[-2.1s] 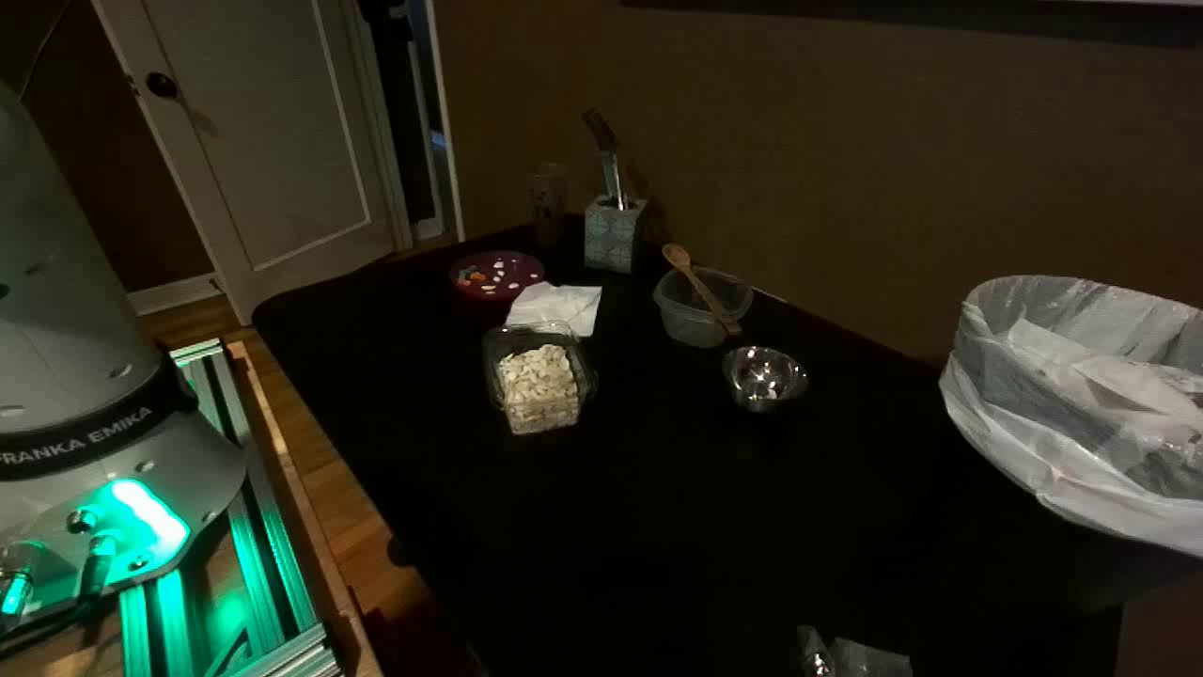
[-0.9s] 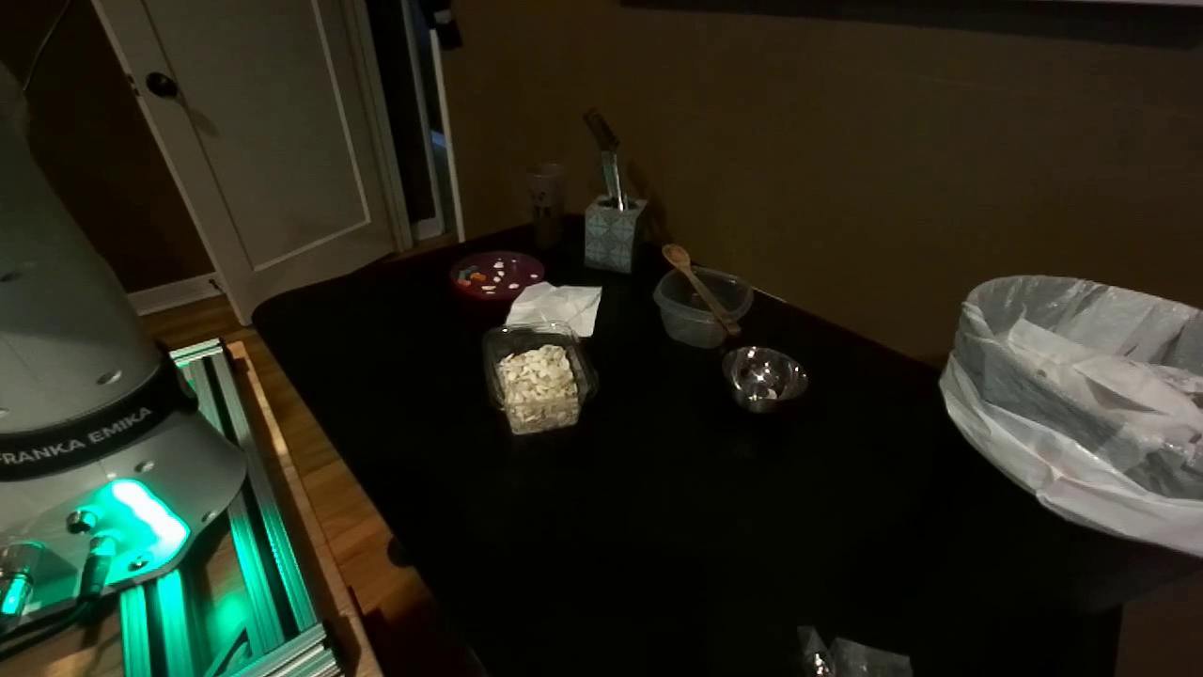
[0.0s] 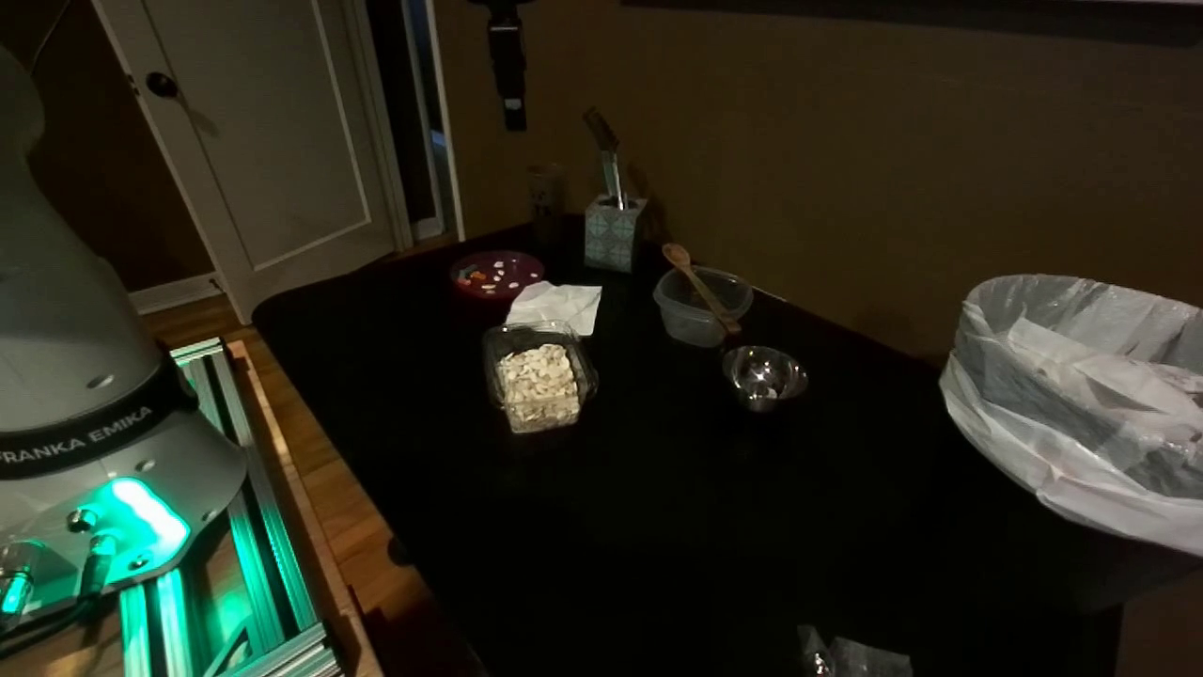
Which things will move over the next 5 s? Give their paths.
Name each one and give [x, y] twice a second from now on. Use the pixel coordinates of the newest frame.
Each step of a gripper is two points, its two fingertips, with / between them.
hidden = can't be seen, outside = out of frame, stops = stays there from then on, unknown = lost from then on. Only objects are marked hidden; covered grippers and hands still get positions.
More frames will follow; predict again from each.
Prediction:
gripper: [520, 130]/[517, 105] [540, 136]/[545, 110] [622, 252]/[651, 211] [630, 312]/[666, 271] [649, 293]/[683, 245] [658, 289]/[696, 225] [635, 331]/[671, 274] [686, 311]/[715, 247] [687, 366]/[713, 304] [711, 411]/[740, 352] [721, 407]/[747, 347]

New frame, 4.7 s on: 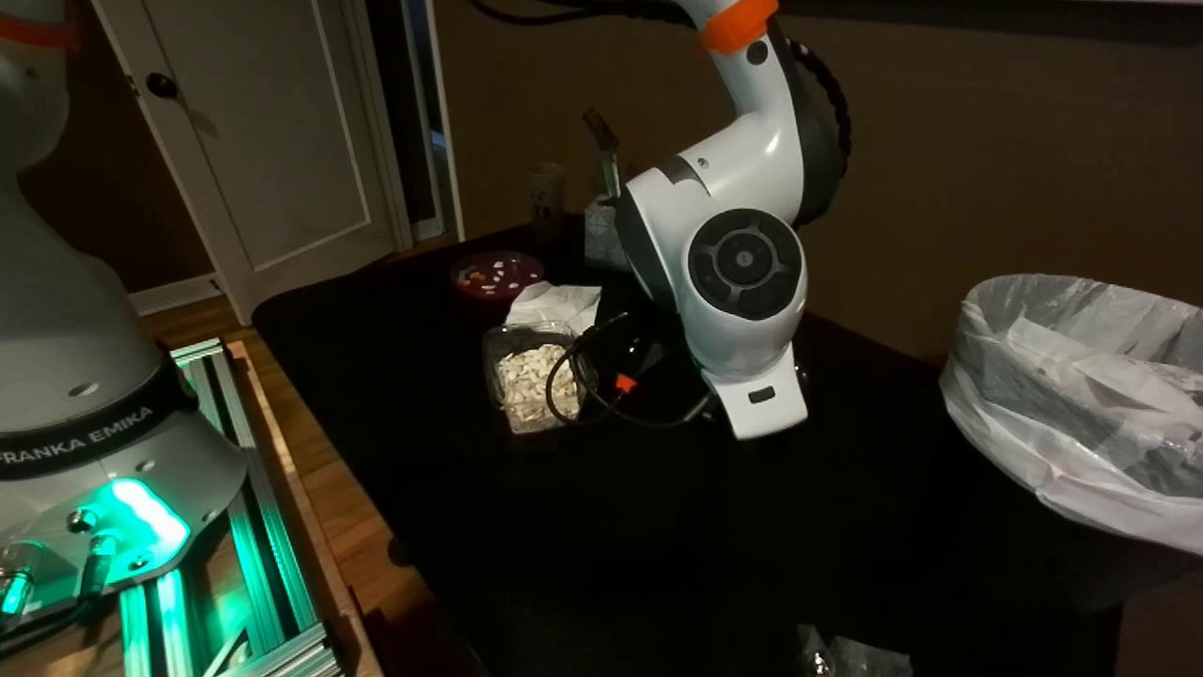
gripper: [713, 413]/[741, 354] [728, 403]/[752, 342] [733, 414]/[751, 351] [749, 402]/[763, 354] [754, 398]/[765, 359] [758, 382]/[758, 379] [747, 367]/[747, 363] [712, 335]/[712, 331] [595, 306]/[595, 302] [583, 308]/[583, 304] [578, 346]/[577, 342]

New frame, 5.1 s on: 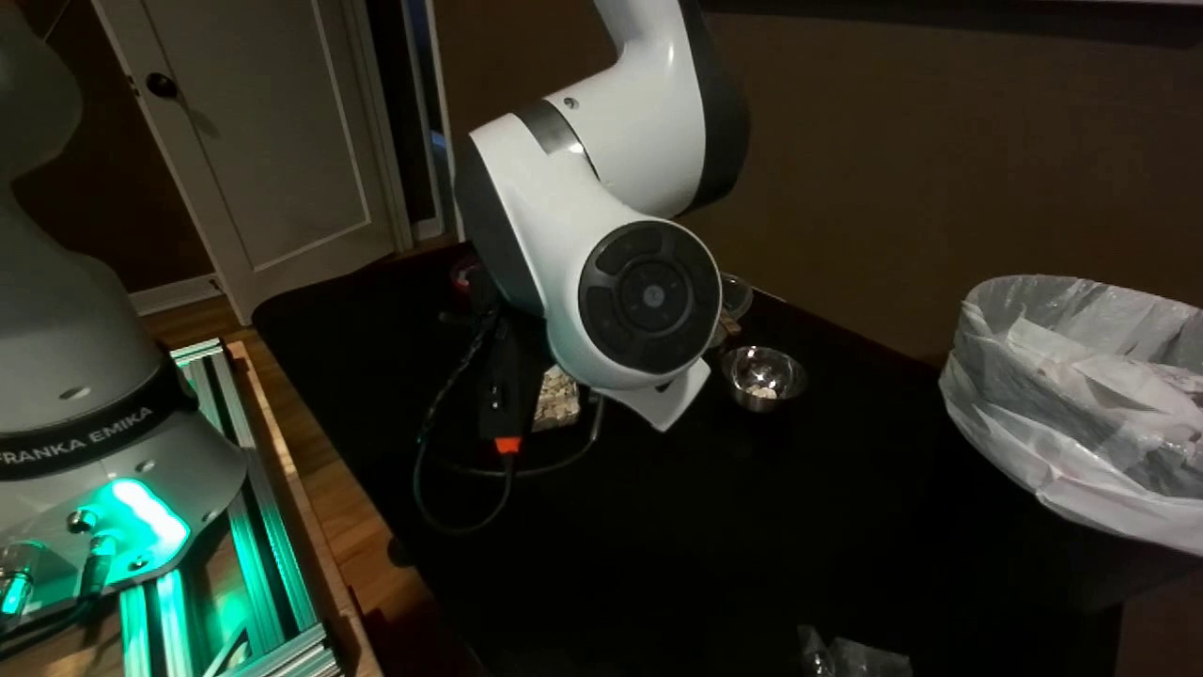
metal spoon with dark handle: hidden hidden [579, 380] [572, 378] [561, 374] [551, 370] [546, 366] [544, 360] [543, 351] [552, 332] [586, 313]
gripper: [577, 349]/[576, 346] [570, 379]/[570, 375] [582, 385]/[581, 382] [610, 370]/[608, 367] [583, 373]/[582, 370] [573, 367]/[572, 364] [576, 367]/[576, 364] [560, 359]/[559, 356] [549, 349]/[549, 346] [563, 337]/[564, 334] [593, 325]/[593, 322]

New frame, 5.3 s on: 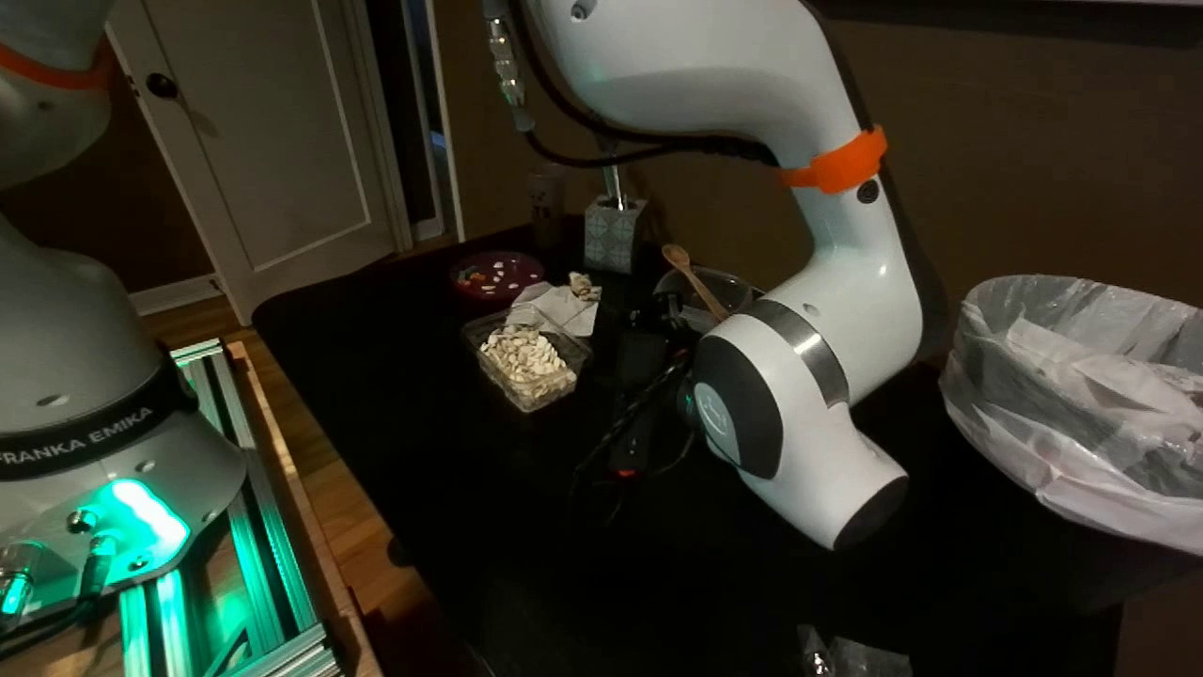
metal spoon with dark handle: [609, 303] [662, 297] [707, 298] [739, 309] [761, 323] hidden hidden hidden hidden hidden [562, 371]
gripper: [620, 320]/[621, 317] [670, 314]/[671, 311] [714, 315]/[715, 312] [741, 326]/[741, 323] [766, 347]/[766, 344] [773, 359]/[773, 356] [768, 372]/[767, 369] [765, 362]/[763, 359] [760, 368]/[758, 365] [738, 332]/[737, 328] [661, 303]/[660, 300]

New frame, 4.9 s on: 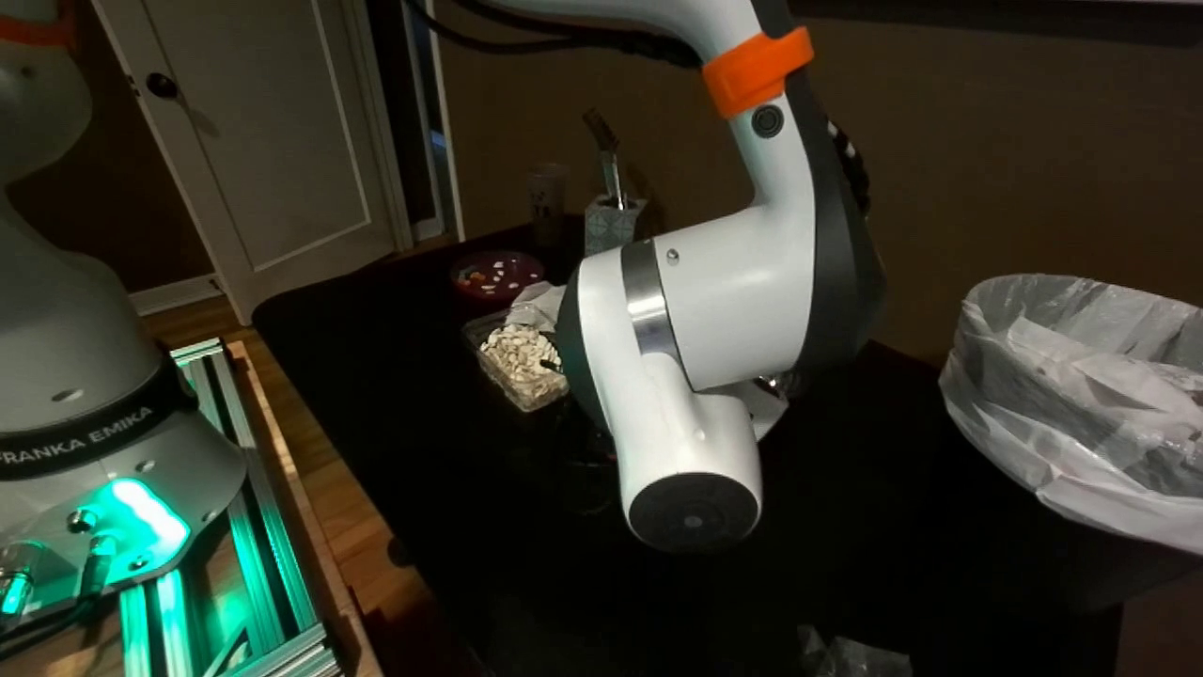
metal spoon with dark handle: [566, 370] [538, 376] [543, 368] [554, 370] [565, 379] [577, 388] [572, 390] [563, 391] [552, 385] [545, 376] [549, 369]
clear plastic container of seeds: [526, 359] [526, 359] [529, 370] [538, 381] [552, 389] [565, 397] [550, 390] [528, 379] [521, 373] [515, 367] [515, 365]
gripper: [674, 302]/[673, 298] [588, 318]/[587, 315] [575, 369]/[574, 365] [598, 381]/[596, 378] [617, 380]/[615, 377] [612, 376]/[610, 374] [615, 383]/[613, 380] [590, 388]/[589, 385] [576, 387]/[576, 384] [561, 380]/[561, 378] [563, 375]/[563, 372]

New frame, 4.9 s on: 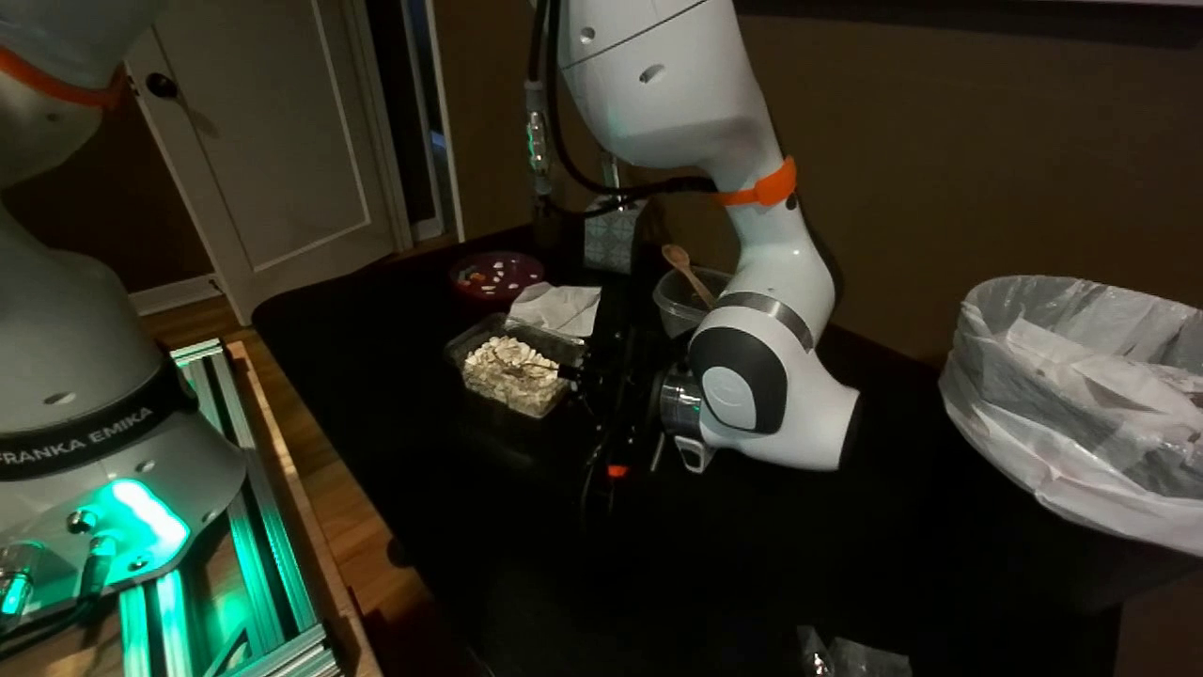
metal spoon with dark handle: [547, 369] [562, 375] [596, 390] [621, 397] [633, 399] [613, 400] [591, 395] [569, 381] [570, 350] [612, 353] [658, 346]
clear plastic container of seeds: [515, 365] [519, 368] [549, 385] [579, 394] [602, 404] [601, 403] [569, 388] [558, 382] stops
gripper: [561, 375]/[561, 372] [585, 376]/[585, 373] [629, 381]/[627, 379] [654, 380]/[652, 377] [665, 382]/[663, 379] [635, 371]/[633, 368] [613, 388]/[612, 385] [597, 384]/[597, 381] [590, 364]/[591, 361] [632, 365]/[632, 362] [674, 361]/[675, 358]

